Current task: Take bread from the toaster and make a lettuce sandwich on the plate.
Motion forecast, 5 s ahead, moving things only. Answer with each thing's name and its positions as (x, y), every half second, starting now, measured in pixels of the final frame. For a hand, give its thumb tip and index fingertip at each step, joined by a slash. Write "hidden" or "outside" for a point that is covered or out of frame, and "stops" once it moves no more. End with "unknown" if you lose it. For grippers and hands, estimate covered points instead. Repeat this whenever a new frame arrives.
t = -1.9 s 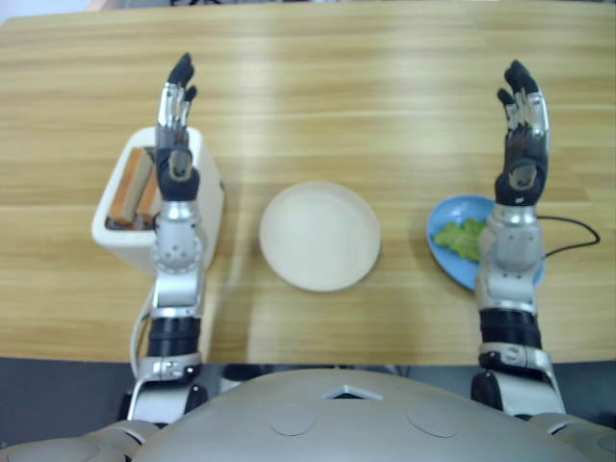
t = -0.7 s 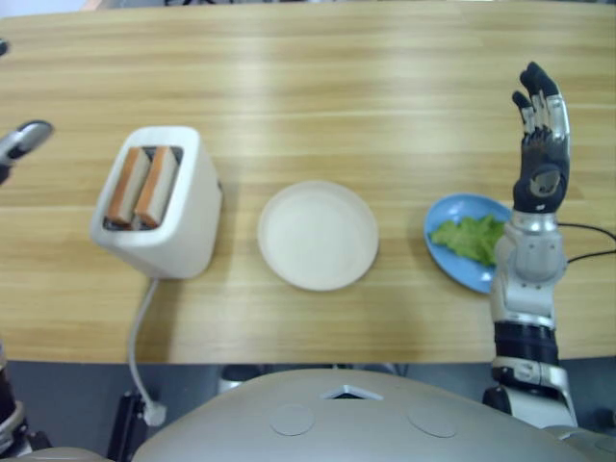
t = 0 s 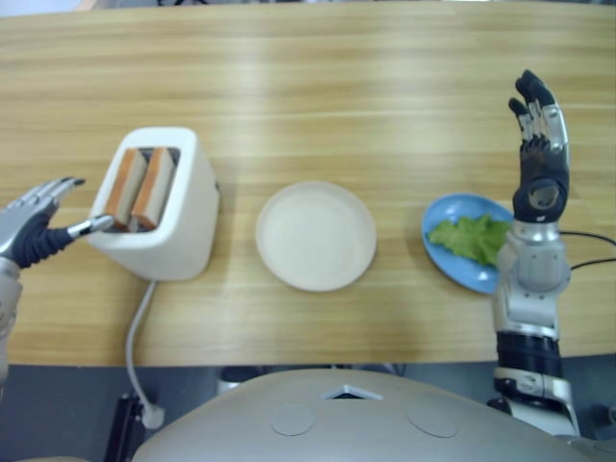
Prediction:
slice of bread: (138, 193) (138, 192) (138, 191) (138, 177) (138, 164) (138, 150) (138, 129) (135, 94) (251, 124) (305, 168) (336, 212)
slice of bread: (162, 193) (162, 192) (163, 192) (168, 190) (173, 188) (178, 187) (173, 188) (172, 188) (172, 188) (174, 186) (176, 185)
left robot hand: (113, 220)/(85, 180) (128, 220)/(103, 176) (143, 219)/(122, 171) (139, 192)/(120, 156) (135, 164)/(117, 141) (131, 136)/(115, 126) (125, 116)/(103, 102) (120, 82)/(94, 65) (248, 124)/(236, 100) (301, 177)/(299, 155) (328, 229)/(334, 211)
right robot hand: (546, 192)/(527, 71) (546, 194)/(527, 74) (546, 197)/(526, 76) (543, 200)/(525, 78) (540, 202)/(523, 81) (537, 204)/(522, 83) (536, 204)/(519, 84) (533, 201)/(516, 80) (525, 191)/(511, 72) (525, 187)/(509, 69) (526, 184)/(508, 67)

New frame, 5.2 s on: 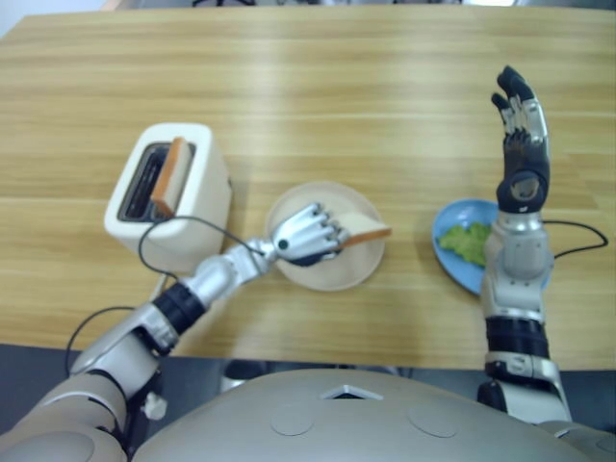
slice of bread: (348, 229) (345, 231) (339, 231) (325, 220) (319, 218) (310, 248) (310, 254) (310, 259) (310, 265) stops
beige plate: (324, 236) (322, 232) (318, 228) (306, 225) (304, 229) (299, 243) (300, 250) (301, 257) (302, 264) stops
left robot hand: (339, 249)/(347, 234) (333, 254)/(343, 239) (327, 256)/(337, 241) (318, 246)/(325, 231) (312, 241)/(319, 219) (312, 292)/(321, 228) (287, 256)/(289, 179) (263, 221)/(257, 131) (239, 186)/(225, 82) (244, 193)/(232, 88) (248, 198)/(237, 93)
right robot hand: (526, 183)/(508, 66) (526, 188)/(507, 72) (526, 193)/(507, 77) (529, 195)/(509, 76) (530, 196)/(508, 78) (530, 196)/(509, 79) (526, 215)/(512, 117) (521, 234)/(514, 155) (516, 253)/(517, 193) (506, 268)/(501, 213) (499, 278)/(489, 226)

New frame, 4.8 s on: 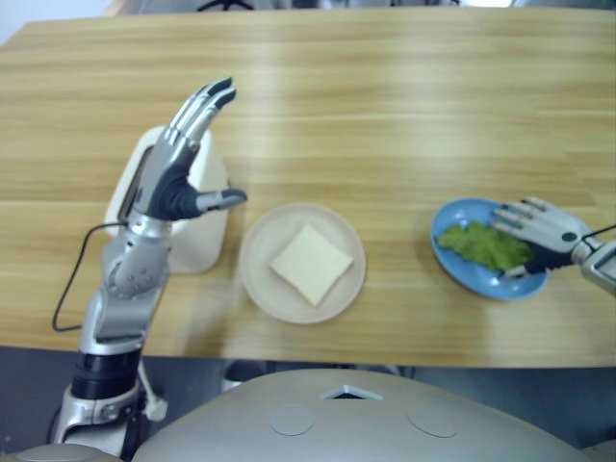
green lettuce leaf: (485, 245) (484, 242) (482, 241) (478, 237) (476, 226) (474, 214) (472, 201) (454, 184) (403, 175) (340, 195) (324, 224)
blue plate: (489, 248) (483, 244) (482, 243) (481, 237) (475, 233) (469, 229) (463, 225) stops
left robot hand: (246, 197)/(236, 91) (251, 200)/(239, 96) (254, 202)/(241, 100) (256, 204)/(245, 104) (258, 203)/(249, 103) (262, 200)/(253, 101) (265, 197)/(257, 98) (268, 189)/(259, 91) (266, 174)/(254, 78) (262, 160)/(248, 66) (260, 144)/(243, 53)
right robot hand: (500, 277)/(491, 224) (497, 280)/(486, 227) (495, 276)/(482, 227) (498, 255)/(477, 227) (492, 241)/(469, 219) (484, 230)/(459, 208) (476, 219)/(449, 197) (456, 198)/(428, 171) (406, 193)/(376, 166) (342, 210)/(311, 186) (326, 236)/(296, 214)

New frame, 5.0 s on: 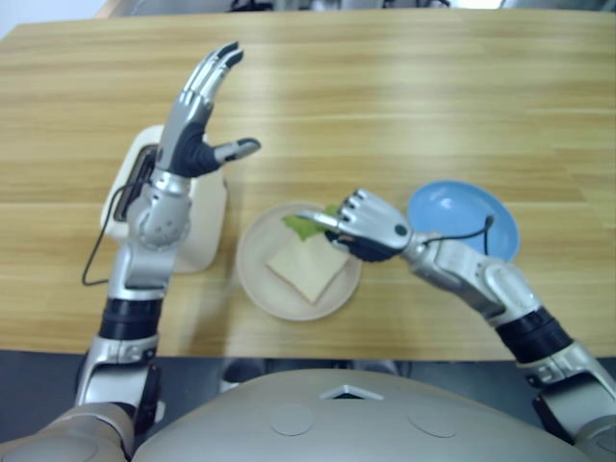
green lettuce leaf: (324, 224) (317, 235) (310, 245) (302, 256) (301, 259) (299, 251) stops
left robot hand: (260, 144)/(243, 53) (261, 144)/(243, 53) (261, 144)/(244, 53) (262, 144)/(245, 53) (264, 145)/(248, 51) (258, 142)/(244, 45) (230, 165)/(213, 86) (197, 194)/(174, 139) (184, 201)/(161, 160) (183, 192)/(165, 160) (183, 183)/(168, 160)
right robot hand: (326, 236)/(296, 214) (321, 250)/(291, 228) (317, 264)/(286, 243) (312, 278)/(281, 257) (331, 321)/(299, 268) (373, 319)/(329, 247) (409, 299)/(366, 219) (441, 278)/(404, 192) (452, 269)/(419, 181) (448, 268)/(418, 180) (445, 267)/(417, 180)

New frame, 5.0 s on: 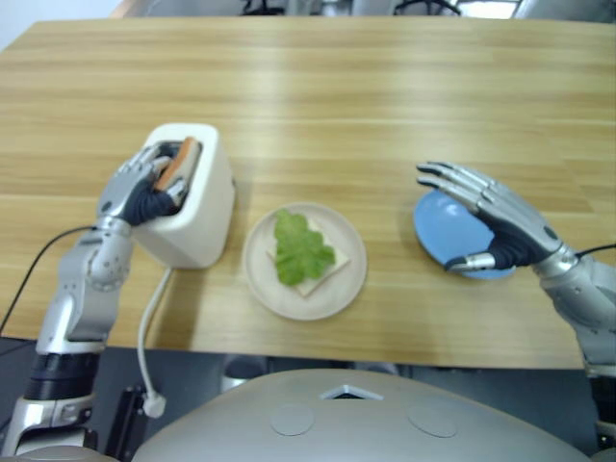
slice of bread: (309, 260) (309, 260) (309, 260) (309, 260) (309, 260) (309, 260) (309, 260) (309, 260) (309, 260) (312, 268) (314, 274)
slice of bread: (179, 179) (175, 168) (174, 157) (176, 146) (212, 114) (273, 144) (298, 193) (306, 219) (307, 236) (312, 246) (313, 255)
green lettuce leaf: (302, 251) (302, 251) (302, 251) (302, 251) (302, 251) (302, 251) (302, 251) (302, 251) (302, 252) (304, 260) (305, 267)
left robot hand: (183, 183)/(168, 160) (176, 158)/(164, 139) (173, 138)/(162, 122) (176, 123)/(164, 104) (219, 106)/(211, 82) (285, 152)/(285, 126) (312, 209)/(317, 186) (319, 240)/(325, 217) (318, 259)/(324, 236) (319, 274)/(329, 250) (317, 299)/(337, 258)
right robot hand: (445, 267)/(417, 180) (443, 266)/(415, 179) (442, 265)/(413, 178) (436, 262)/(409, 176) (433, 252)/(407, 166) (448, 231)/(429, 150) (456, 220)/(442, 141) (454, 221)/(438, 142) (449, 225)/(432, 148) (447, 228)/(429, 151) (447, 230)/(428, 152)

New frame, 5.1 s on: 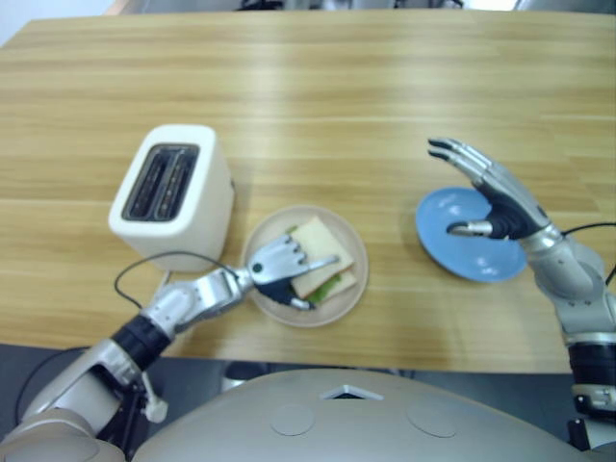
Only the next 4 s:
slice of bread: (314, 274) (314, 275) (314, 275) (314, 275) (311, 272) (312, 275) (321, 250) (320, 224) (320, 214)
slice of bread: (312, 257) (312, 258) (312, 258) (312, 258) (310, 253) (311, 257) (321, 233) (319, 208) (319, 198)
green lettuce leaf: (305, 268) (305, 268) (305, 268) (305, 268) (302, 265) (303, 269) (313, 244) (313, 220) (313, 210)
beige plate: (305, 265) (305, 265) (305, 265) (305, 265) (305, 265) (303, 267) (315, 243) (314, 217) (314, 207)
left robot hand: (315, 307)/(339, 258) (315, 320)/(336, 259) (329, 302)/(358, 220) (241, 302)/(269, 234) (212, 347)/(228, 328) (233, 320)/(244, 306) (264, 302)/(273, 289) (280, 271)/(287, 253) (257, 246)/(269, 164)
right robot hand: (447, 230)/(428, 152) (447, 230)/(428, 152) (448, 228)/(429, 153) (456, 274)/(409, 201) (422, 315)/(405, 301) (371, 324)/(359, 313) (358, 310)/(347, 298) (365, 275)/(357, 258) (447, 241)/(410, 162)

